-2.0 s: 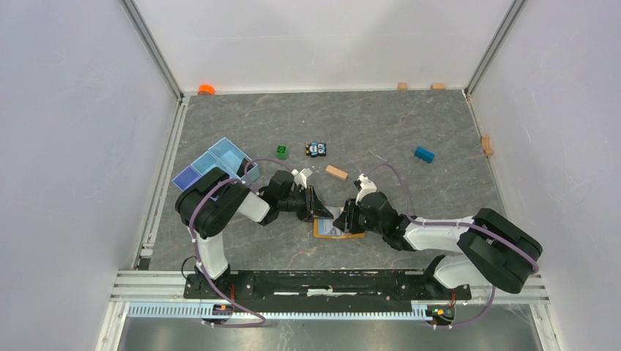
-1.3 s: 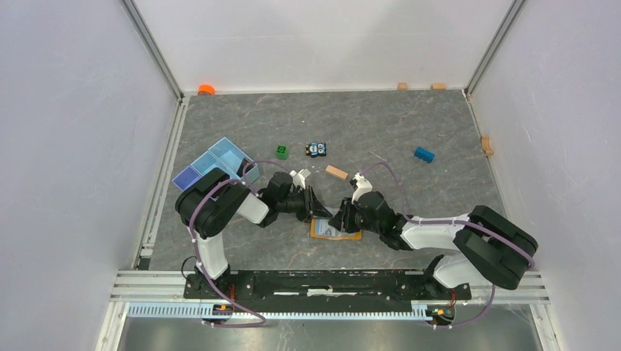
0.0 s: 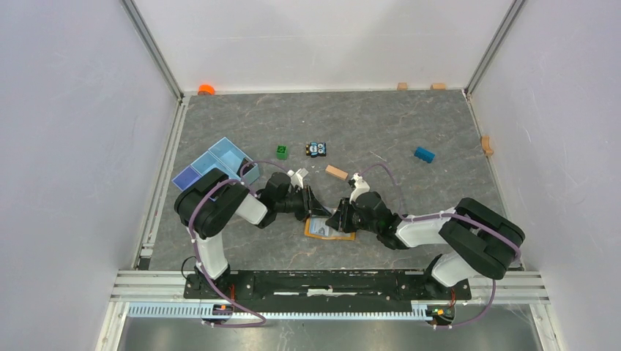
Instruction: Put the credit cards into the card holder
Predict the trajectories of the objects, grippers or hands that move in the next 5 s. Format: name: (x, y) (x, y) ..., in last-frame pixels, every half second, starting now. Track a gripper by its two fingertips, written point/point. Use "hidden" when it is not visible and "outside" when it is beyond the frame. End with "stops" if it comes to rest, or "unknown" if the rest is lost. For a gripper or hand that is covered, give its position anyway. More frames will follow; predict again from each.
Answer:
robot's left gripper: (329, 217)/(331, 216) (321, 215)/(328, 211) (319, 216)/(327, 212) (319, 216)/(326, 212) (317, 217)/(323, 214) (312, 218)/(322, 214) (308, 221)/(313, 219) stops
robot's right gripper: (326, 222)/(329, 222) (333, 217)/(341, 216) (344, 221)/(356, 219) (338, 224)/(346, 224) (343, 225)/(345, 225) (345, 224)/(345, 224) (346, 222)/(346, 222) stops

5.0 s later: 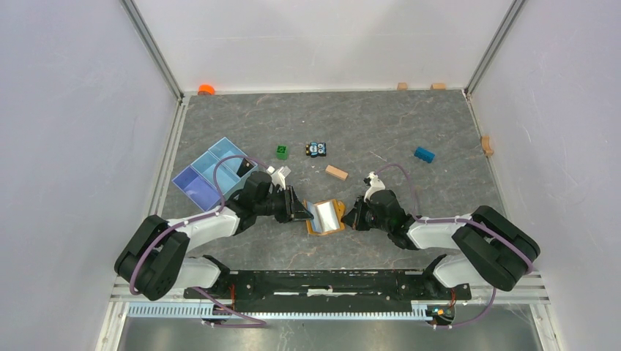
orange card holder with blue sleeves: (325, 217) (325, 217) (325, 217) (319, 217) (315, 218) (314, 218) (313, 219) (312, 221) (322, 222) (333, 218) (333, 219)
robot's left gripper: (310, 218)/(313, 217) (311, 217)/(313, 217) (312, 216)/(312, 216) (297, 225)/(301, 224) (295, 219)/(303, 217) (295, 213)/(306, 210) (289, 215)/(303, 212) (286, 217)/(301, 214) (285, 218)/(300, 214) (299, 220)/(312, 216) (310, 218)/(323, 213)
robot's right gripper: (343, 219)/(343, 219) (342, 218)/(342, 218) (344, 218)/(344, 218) (358, 217)/(361, 217) (356, 213)/(366, 211) (344, 214)/(359, 209) (316, 222)/(336, 210) (317, 216)/(331, 209) (338, 214)/(338, 214) (342, 218)/(342, 218) (342, 218)/(342, 218)

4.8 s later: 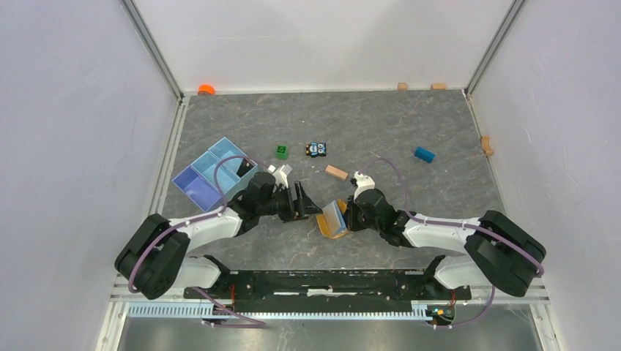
robot's left gripper: (309, 216)/(321, 212) (315, 215)/(329, 210) (316, 218)/(333, 214) (314, 220)/(331, 217) (305, 224)/(322, 221) (308, 228)/(312, 227) (313, 226)/(314, 226) (315, 225)/(316, 225) (316, 224)/(317, 224) (317, 222)/(318, 222) (309, 220)/(317, 218)
robot's right gripper: (342, 218)/(342, 218) (340, 219)/(340, 219) (339, 222)/(339, 222) (339, 222)/(339, 222) (346, 220)/(346, 220) (349, 219)/(349, 219) (351, 214)/(365, 211) (353, 210)/(358, 208) (355, 208)/(363, 205) (329, 222)/(337, 215) (327, 228)/(343, 216)

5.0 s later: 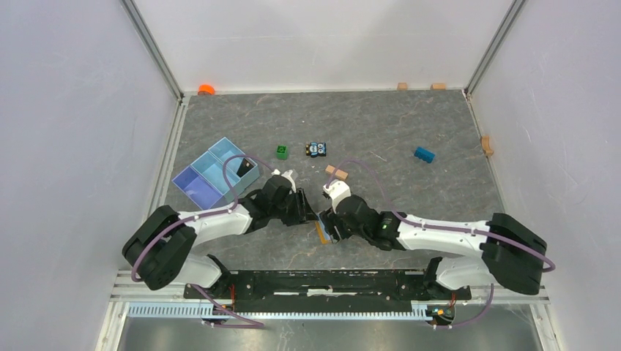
robot's left gripper: (310, 220)/(317, 218) (307, 220)/(315, 218) (307, 220)/(316, 218) (314, 219)/(328, 215) (320, 216)/(331, 213) (324, 217)/(325, 217) (322, 218)/(322, 218) (308, 214)/(318, 213) (289, 202)/(310, 201) (250, 170)/(272, 162) (241, 165)/(263, 157)
robot's right gripper: (327, 228)/(342, 216) (329, 232)/(346, 219) (335, 227)/(345, 221) (334, 228)/(344, 223) (332, 228)/(341, 224) (333, 229)/(347, 223) (354, 224)/(368, 219) (355, 224)/(371, 218) (346, 223)/(365, 215) (341, 216)/(361, 206) (338, 212)/(357, 200)

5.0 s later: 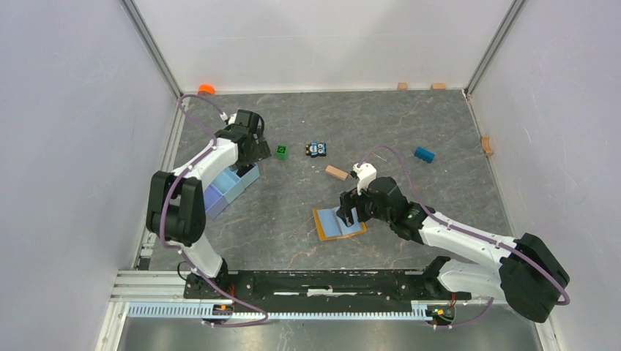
black credit card: (244, 168) (246, 168) (250, 166) (251, 165) (252, 165) (252, 164) hidden (292, 175) (321, 205) (338, 200) (347, 211)
robot's left gripper: (241, 166)/(263, 157) (246, 169)/(260, 164) (251, 166)/(265, 161) (254, 163)/(267, 158) (259, 159)/(264, 157) (253, 159)/(253, 159) (239, 154)/(239, 154) (281, 170)/(281, 170) (316, 202)/(316, 202) (302, 204)/(317, 206) (312, 222)/(327, 219)
robot's right gripper: (338, 212)/(357, 200) (340, 215)/(358, 204) (339, 216)/(356, 205) (339, 217)/(355, 206) (339, 217)/(355, 206) (339, 217)/(355, 206) (338, 214)/(355, 203) (333, 200)/(347, 185) (329, 210)/(331, 205) (342, 201)/(342, 201) (351, 213)/(351, 213)

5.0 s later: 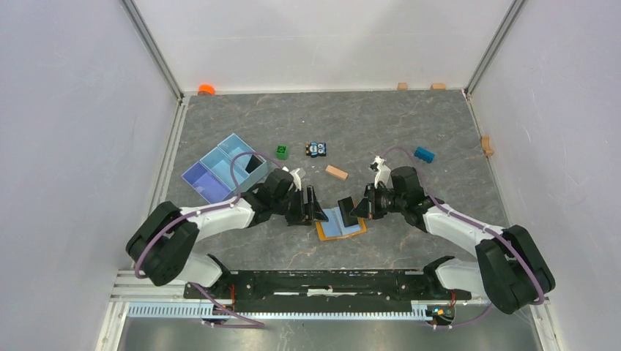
black credit card: (347, 211) (345, 222) (345, 223) (343, 222) (342, 221) (341, 221) (340, 219) (340, 220) (336, 222) (347, 220) hidden
robot's right gripper: (351, 213)/(351, 213) (350, 223)/(350, 223) (348, 224)/(348, 224) (348, 224)/(348, 224) (346, 223)/(346, 223) (346, 222)/(346, 222) (344, 220)/(344, 220) (345, 222)/(345, 222) (338, 224)/(339, 224) (342, 221)/(352, 219) (340, 223)/(351, 219)

